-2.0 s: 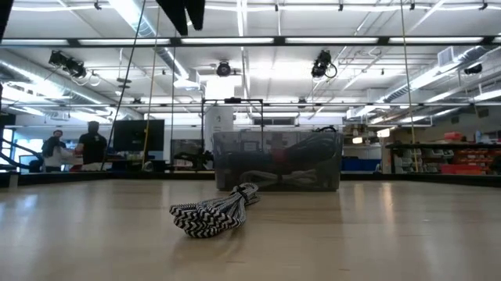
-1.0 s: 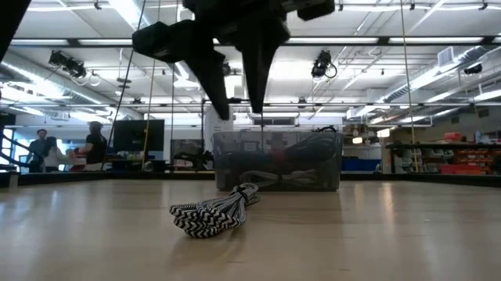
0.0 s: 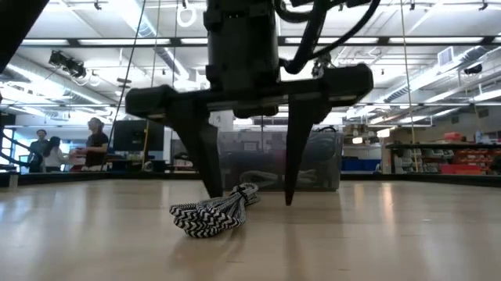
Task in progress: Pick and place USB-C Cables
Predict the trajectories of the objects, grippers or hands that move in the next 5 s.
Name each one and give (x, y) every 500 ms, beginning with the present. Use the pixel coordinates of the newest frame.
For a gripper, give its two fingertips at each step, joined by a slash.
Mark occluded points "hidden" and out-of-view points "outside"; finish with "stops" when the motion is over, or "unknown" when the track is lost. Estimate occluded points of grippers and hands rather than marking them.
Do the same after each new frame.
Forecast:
black-and-white braided cable: (216, 210) (208, 172) (212, 107) (235, 52) (257, 72) (268, 107) (278, 142) (277, 148) stops
robot's left gripper: (213, 205)/(279, 203) (228, 214)/(236, 215) (209, 107)/(213, 107) (236, 56)/(237, 55) (269, 61)/(269, 60) (269, 116)/(269, 115) (275, 144)/(275, 144) (293, 143)/(293, 140) (270, 91)/(272, 83) outside outside

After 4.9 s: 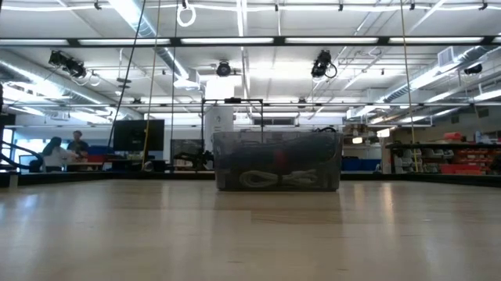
robot's right gripper: outside outside outside outside outside outside (294, 49)/(294, 55) (281, 96)/(280, 103) (278, 137)/(276, 142) (267, 143)/(266, 149) (273, 152)/(272, 157)

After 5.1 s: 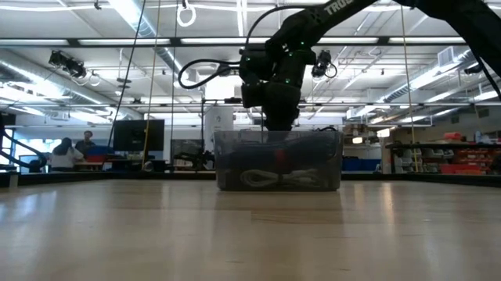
clear plastic bin: (279, 161) (278, 162) (277, 161) (274, 161) (271, 161) stops
robot's right gripper: (274, 154)/(274, 158) (269, 143)/(270, 146) (283, 155)/(282, 158) (293, 172)/(292, 173) (289, 172)/(289, 172) (286, 172)/(286, 172) (285, 172)/(285, 172) (285, 171)/(285, 172) (262, 141)/(262, 142) (258, 63)/(258, 66) outside

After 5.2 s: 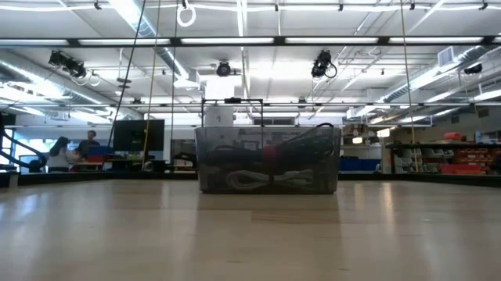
robot's left gripper: outside outside outside outside outside outside outside (129, 29)/(119, 10) (129, 11)/outside (128, 22)/(128, 22) (129, 26)/(129, 25)

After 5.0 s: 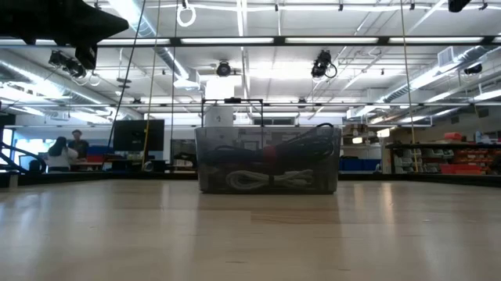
robot's left gripper: (129, 26)/(129, 25) (127, 47)/(127, 45) (130, 37)/(129, 36) (129, 39)/(129, 37) (134, 43)/(133, 42) (124, 42)/(123, 41) (82, 26)/(79, 24) (116, 34)/(114, 34) (119, 23)/(118, 22) (85, 18)/(83, 18) (129, 71)/(128, 70)
robot's right gripper: outside (433, 8)/(433, 8) (412, 20)/(412, 20) (391, 51)/(391, 52) (385, 68)/(385, 68) (385, 72)/(385, 72) (384, 73)/(384, 73) (383, 74)/(383, 74) (383, 72)/(383, 72) (383, 75)/(383, 75) (383, 76)/(383, 76)

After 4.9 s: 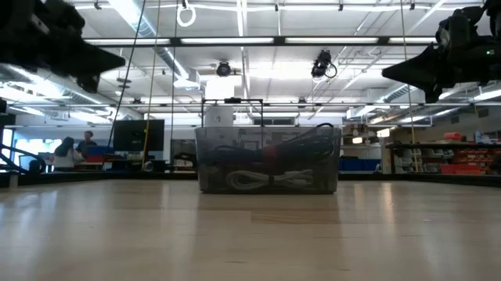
robot's left gripper: (125, 62)/(125, 61) (129, 59)/(129, 58) (126, 73)/(126, 72) (122, 68)/(122, 68) stops
robot's right gripper: (383, 75)/(383, 75) (383, 79)/(383, 79) (381, 109)/(381, 109) (375, 97)/(375, 97) (384, 63)/(384, 63) (402, 75)/(402, 75) (392, 76)/(392, 76) (398, 76)/(398, 76) stops

